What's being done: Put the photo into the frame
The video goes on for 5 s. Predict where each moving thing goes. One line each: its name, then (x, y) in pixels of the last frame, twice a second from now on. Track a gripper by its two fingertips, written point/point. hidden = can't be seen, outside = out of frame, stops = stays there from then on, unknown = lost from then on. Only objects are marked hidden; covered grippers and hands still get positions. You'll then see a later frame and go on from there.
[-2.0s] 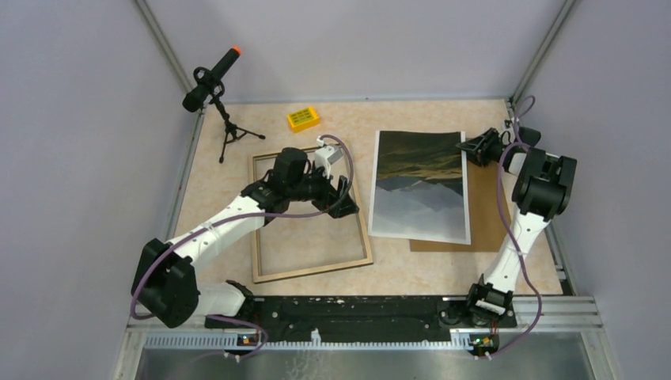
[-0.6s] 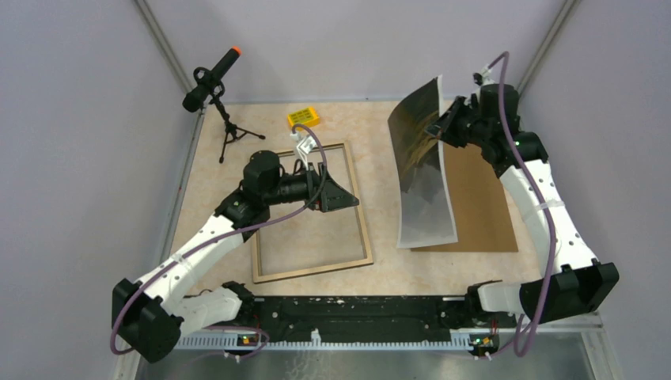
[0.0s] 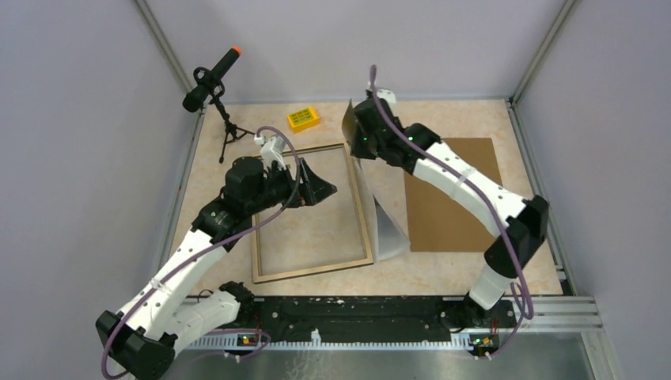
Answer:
landscape photo: (370, 192) (338, 197) (332, 202) (330, 201) (331, 202) (331, 202) (331, 202) (322, 204) (310, 205) stops
robot's left gripper: (313, 189)/(334, 186) (250, 170)/(278, 164) (247, 181)/(277, 178) (243, 185)/(275, 183) (267, 181)/(295, 181) (294, 168)/(317, 169) (308, 144)/(332, 150) (300, 148)/(325, 157) stops
robot's right gripper: (354, 146)/(354, 146) (313, 154)/(313, 154) (299, 177)/(299, 177) (286, 176)/(311, 180) (374, 188)/(389, 196) (372, 207)/(378, 212) (371, 206)/(371, 206) (360, 200)/(360, 200) (346, 200)/(346, 200) (339, 202)/(339, 202) (342, 204)/(352, 208)

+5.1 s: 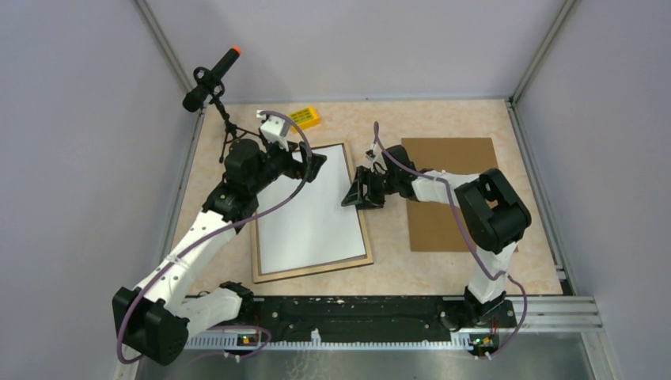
brown backing board: (455, 193) (455, 193) (455, 193) (455, 193) (455, 193) (454, 193) (429, 189) (428, 190) (428, 190) (427, 191) (419, 192)
robot's left gripper: (299, 145)/(325, 156) (298, 144)/(324, 155) (301, 145)/(328, 157) (311, 149)/(338, 165) (317, 153)/(344, 170) (322, 157)/(348, 173) (347, 180)/(369, 193) (380, 183)/(405, 189) (376, 193)/(403, 196) (382, 199)/(407, 199) (376, 203)/(401, 202)
robot's right gripper: (342, 204)/(354, 208) (352, 207)/(370, 207) (357, 202)/(377, 202) (459, 174)/(482, 190) (495, 192)/(519, 211) (492, 189)/(512, 208) (460, 192)/(480, 209) (459, 196)/(478, 214) (458, 196)/(477, 214) (461, 194)/(479, 211) (450, 194)/(470, 208)

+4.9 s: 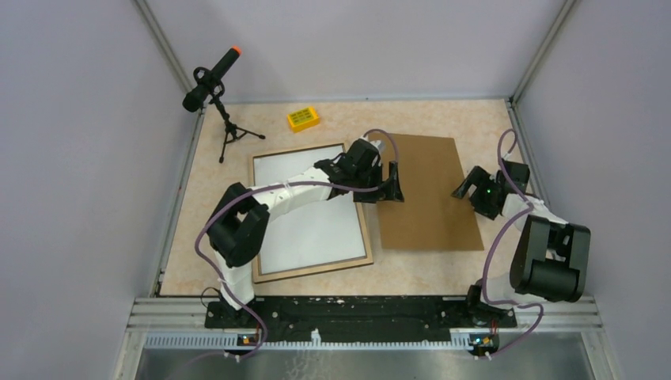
brown backing board: (423, 191) (404, 197) (402, 199) (401, 199) (401, 199) (401, 199) (402, 198) (415, 188) (424, 181) (422, 181) (419, 160)
robot's left gripper: (378, 201)/(404, 200) (359, 213)/(384, 212) (354, 208)/(379, 210) (348, 210)/(369, 211) (350, 219)/(362, 217) (348, 223)/(360, 221) (356, 224)/(359, 223) (371, 197)/(373, 196) (386, 184)/(390, 184) (389, 192)/(393, 192) (387, 187)/(387, 187)
robot's right gripper: (452, 194)/(472, 208) (438, 197)/(456, 210) (434, 203)/(452, 216) (434, 204)/(452, 217) (433, 204)/(452, 217) (433, 204)/(452, 217) (434, 204)/(453, 216) (439, 205)/(459, 217) (434, 201)/(452, 215) stops

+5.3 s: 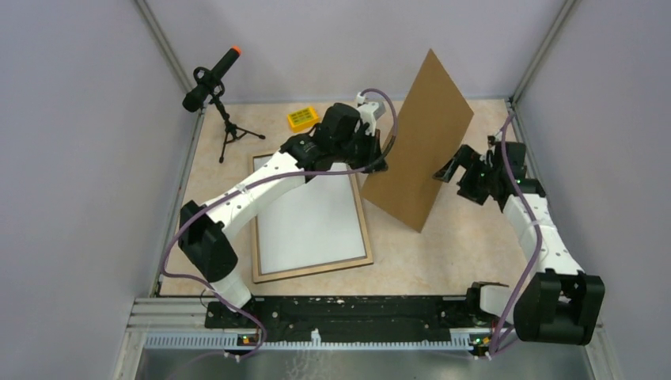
brown backing board: (417, 146) (432, 154) (448, 166) (463, 177) (465, 181) (463, 172) (423, 137) (369, 146) (334, 182) (316, 196) (313, 195)
robot's left gripper: (386, 167)/(386, 167) (411, 158)/(411, 158) (429, 178)/(429, 178) (436, 189)/(436, 189) (437, 195)/(443, 203) (413, 172)/(436, 202) (311, 128)/(343, 142) (298, 116)/(333, 128) (296, 135)/(330, 148) (278, 128)/(315, 139) (279, 128)/(315, 139)
robot's right gripper: (435, 176)/(457, 191) (451, 114)/(467, 137) (463, 139)/(473, 156) (470, 166)/(472, 172) (469, 175)/(471, 180) (479, 175)/(479, 175) (446, 114)/(446, 114) (405, 127)/(405, 127) (351, 166)/(351, 166) (342, 174)/(342, 174) (337, 174)/(337, 174)

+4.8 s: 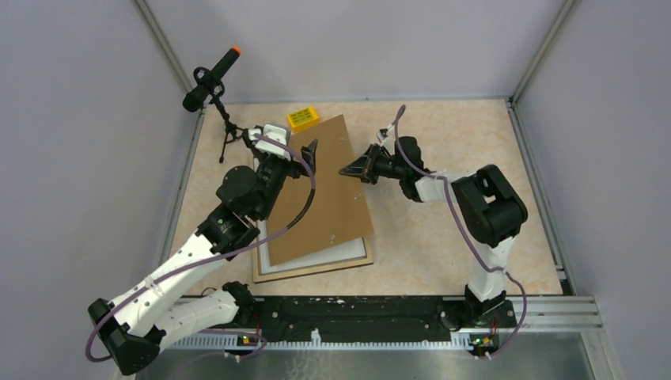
brown backing board: (316, 194) (310, 197) (308, 200) (307, 202) (306, 204) (306, 207) stops
robot's right gripper: (339, 172)/(339, 172) (335, 177)/(335, 177) (334, 181)/(334, 181) (334, 183)/(334, 183) (332, 186)/(332, 186) (331, 189)/(341, 193) (331, 188)/(348, 191) (328, 190)/(348, 190) (334, 188)/(353, 186) (342, 186)/(353, 185) (349, 204)/(356, 203)

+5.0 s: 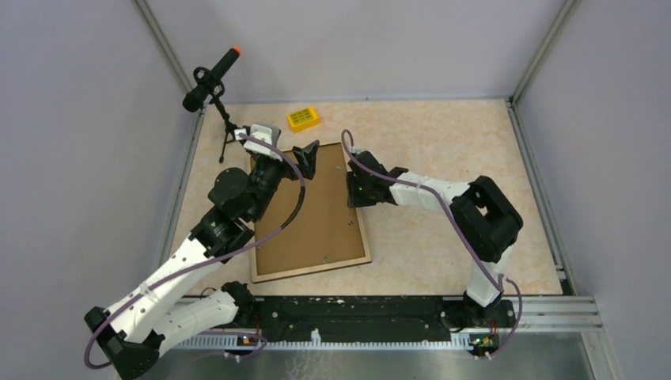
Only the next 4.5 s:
brown backing board: (304, 210) (307, 210) (326, 213) (338, 212) stops
wooden picture frame: (304, 210) (307, 210) (326, 213) (338, 212) stops
robot's left gripper: (281, 130)/(316, 140) (281, 131)/(316, 140) (283, 131)/(317, 141) (287, 133)/(321, 143) (288, 133)/(322, 144) (288, 133)/(321, 144) (288, 134)/(321, 144) (287, 134)/(321, 143) (287, 134)/(321, 143) (294, 144)/(327, 149)
robot's right gripper: (349, 205)/(357, 204) (359, 216)/(365, 216) (382, 213)/(384, 213) (374, 214)/(397, 211) (383, 214)/(399, 213) (384, 217)/(399, 216) (391, 217)/(398, 216) (392, 216)/(397, 215) (391, 215)/(396, 213) (386, 212)/(398, 207)

